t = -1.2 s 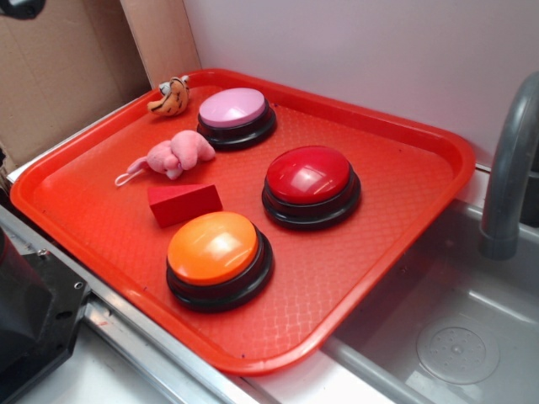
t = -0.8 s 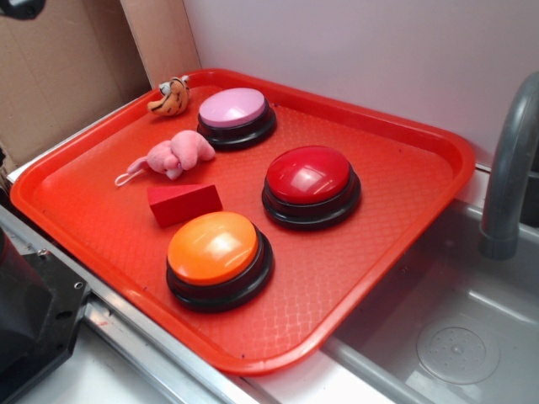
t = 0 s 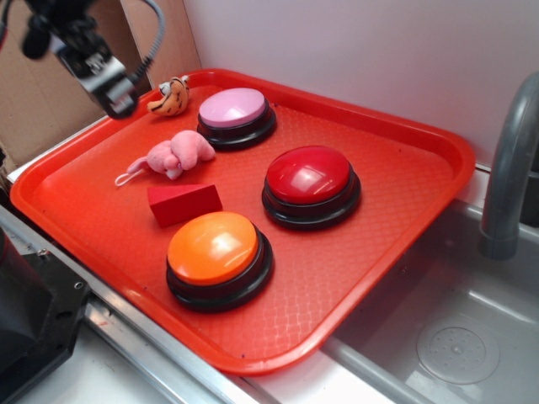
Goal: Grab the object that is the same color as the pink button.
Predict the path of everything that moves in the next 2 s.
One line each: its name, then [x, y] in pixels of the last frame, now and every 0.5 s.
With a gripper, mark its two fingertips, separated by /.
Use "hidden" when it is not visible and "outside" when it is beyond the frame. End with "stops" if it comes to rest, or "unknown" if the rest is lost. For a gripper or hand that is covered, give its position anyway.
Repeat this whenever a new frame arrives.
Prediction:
pink plush toy: [175, 155] [175, 155] [176, 153] [177, 150] [164, 137]
robot's right gripper: [95, 75]/[126, 104] [143, 102]/[171, 139] [161, 131]/[186, 167] [168, 145]/[192, 178] [166, 149]/[184, 171]

